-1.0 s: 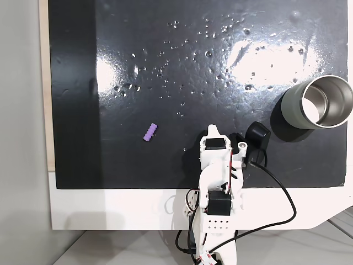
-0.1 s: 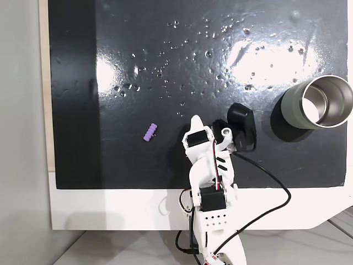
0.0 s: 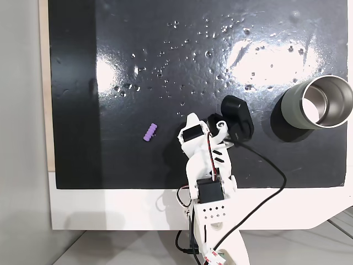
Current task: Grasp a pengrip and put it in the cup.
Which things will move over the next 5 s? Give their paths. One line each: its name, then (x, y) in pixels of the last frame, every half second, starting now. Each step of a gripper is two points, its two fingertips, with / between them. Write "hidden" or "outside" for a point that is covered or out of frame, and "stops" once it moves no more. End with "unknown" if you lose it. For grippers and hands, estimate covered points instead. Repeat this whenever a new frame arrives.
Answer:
purple pen grip: (150, 132) (150, 132) hidden hidden hidden hidden hidden hidden hidden hidden (307, 99)
gripper: (196, 114)/(196, 114) (178, 107)/(170, 96) (170, 128)/(154, 115) (163, 130)/(146, 120) (158, 136)/(153, 134) (168, 125)/(167, 125) (227, 108)/(227, 108) (291, 111)/(291, 111) (328, 109)/(328, 109) (328, 107)/(321, 86) (328, 107)/(320, 79)

